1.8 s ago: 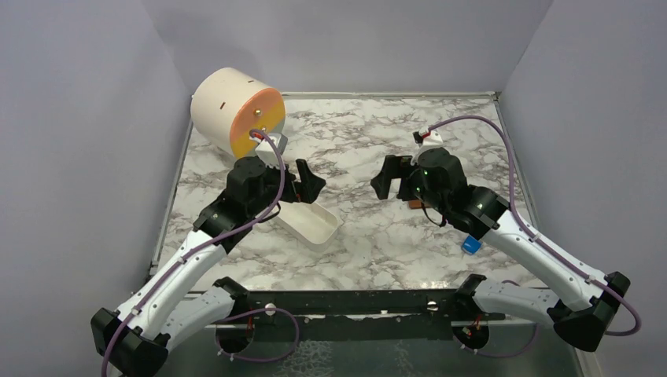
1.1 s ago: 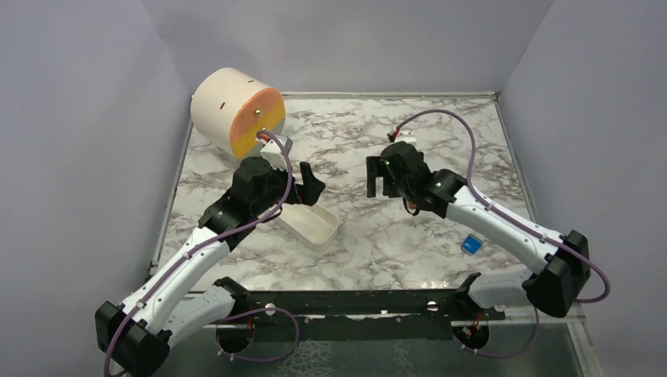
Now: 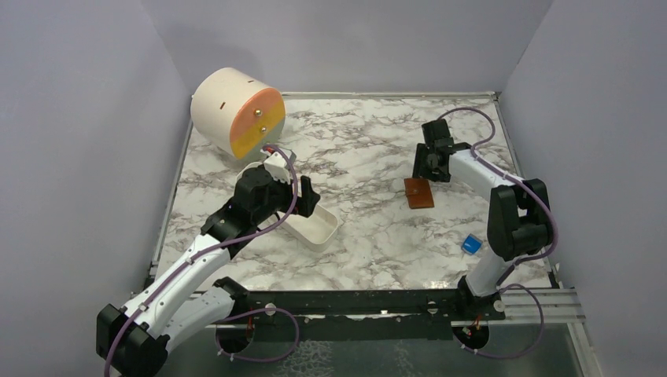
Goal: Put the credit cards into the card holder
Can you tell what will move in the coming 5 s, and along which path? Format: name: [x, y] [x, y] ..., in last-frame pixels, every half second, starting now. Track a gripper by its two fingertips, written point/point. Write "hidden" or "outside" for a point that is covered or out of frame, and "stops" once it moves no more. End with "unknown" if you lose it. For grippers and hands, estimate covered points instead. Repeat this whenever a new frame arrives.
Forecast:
brown leather card holder: [419, 193] [419, 193] [402, 191] [393, 199] [386, 206] [386, 207] [386, 207] [385, 209] [387, 213] [388, 217] [382, 217]
robot's left gripper: [292, 186]/[319, 195] [299, 186]/[322, 195] [318, 189]/[334, 194] [345, 190]/[359, 194] [371, 188]/[383, 192] [379, 196]/[390, 201] [379, 197]/[386, 201] [383, 199]/[383, 199] [381, 202]/[381, 202] [382, 205]/[382, 205] [388, 200]/[388, 200]
robot's right gripper: [418, 177]/[436, 179] [420, 187]/[435, 190] [414, 190]/[415, 190] [398, 207]/[399, 208] [400, 202]/[408, 206] [408, 203]/[416, 207] [405, 206]/[413, 210] [395, 209]/[402, 214] [399, 210]/[404, 213] [400, 210]/[411, 215] [394, 206]/[405, 212]

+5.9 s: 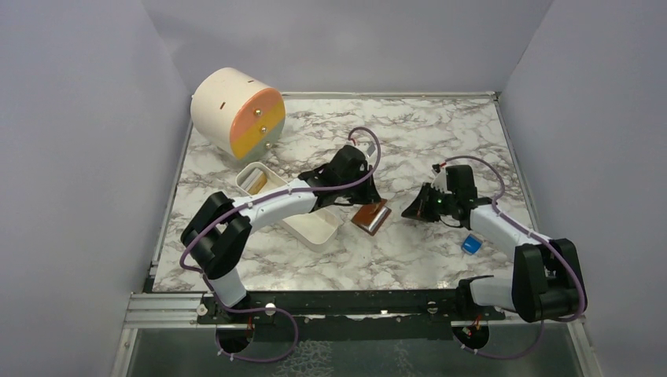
brown leather card holder: [371, 217] [372, 216] [384, 219] [381, 217] [378, 212] [379, 212] [387, 211] [393, 212] [395, 213] [391, 214] [386, 219]
robot's left gripper: [379, 198]/[379, 198] [382, 198]/[382, 198] [379, 196]/[379, 196] [368, 196]/[368, 196] [354, 199]/[354, 199] [353, 201]/[353, 201] [352, 198]/[361, 199] [370, 194]/[383, 196] [373, 205]/[384, 206] [378, 207]/[380, 208] [373, 215]/[374, 216]

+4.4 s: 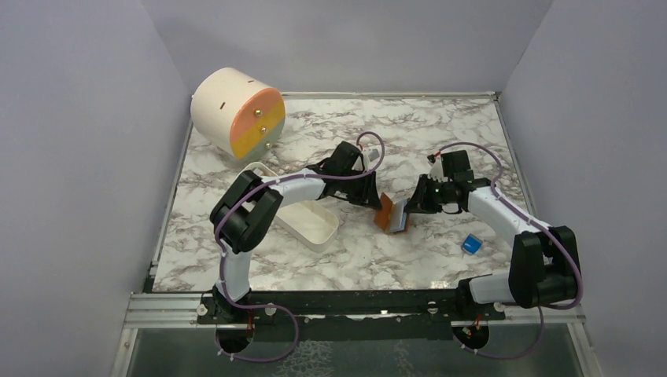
robot's left gripper: [378, 206]/[381, 207] [373, 215]/[374, 215] [373, 218]/[374, 218] [375, 217]/[376, 217] [374, 218]/[375, 218] [373, 218]/[374, 218] [373, 218]/[374, 218] [371, 219]/[375, 219] [371, 210]/[383, 211] [374, 214]/[377, 215] [372, 216]/[372, 216]

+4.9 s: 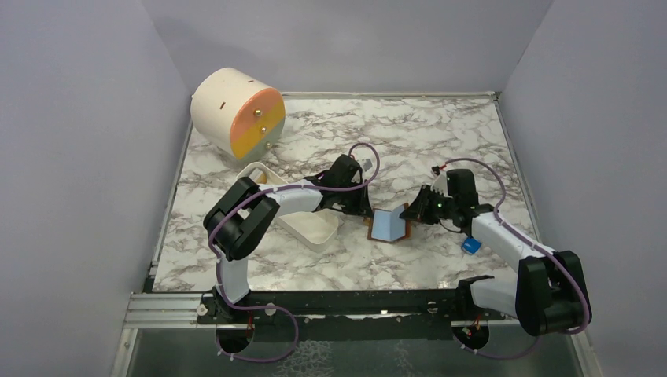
robot's right gripper: [401, 215]/[403, 216] [397, 217]/[398, 218] [394, 215]/[397, 216] [394, 216]/[397, 217] [394, 216]/[398, 218] [397, 215]/[401, 217] [408, 213]/[421, 218] [398, 201]/[412, 204] [381, 214]/[396, 216] [377, 211]/[388, 212] [378, 218]/[389, 219]

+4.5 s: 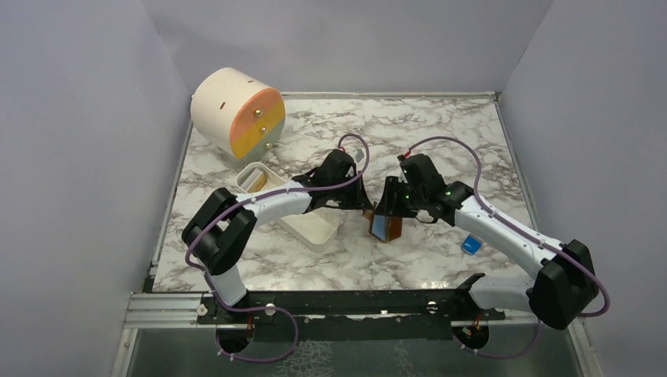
robot's right gripper: [377, 211]/[388, 212] [378, 218]/[389, 219] [382, 224]/[389, 225] [388, 229]/[391, 230] [388, 229]/[391, 229] [388, 223]/[398, 224] [377, 212]/[390, 213] [377, 226]/[389, 227] [373, 227]/[387, 229] stops

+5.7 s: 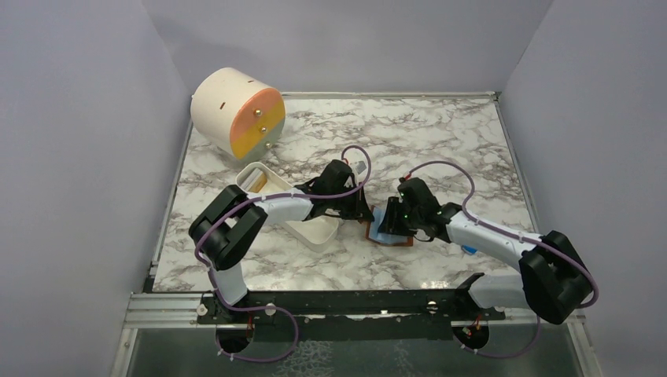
robot's left gripper: [373, 219]/[373, 219] [372, 219]/[372, 219] [372, 219]/[372, 219] [374, 216]/[374, 216] [357, 209]/[372, 207] [325, 177]/[344, 177] [284, 171]/[300, 174] [265, 176]/[280, 183] [258, 171]/[272, 180] [250, 173]/[263, 180] [249, 174]/[261, 181]
robot's right gripper: [380, 228]/[390, 230] [392, 230]/[402, 231] [400, 224]/[412, 224] [387, 219]/[402, 220] [380, 222]/[396, 223] [378, 222]/[395, 222] [377, 221]/[393, 222] [371, 221]/[387, 221] stops

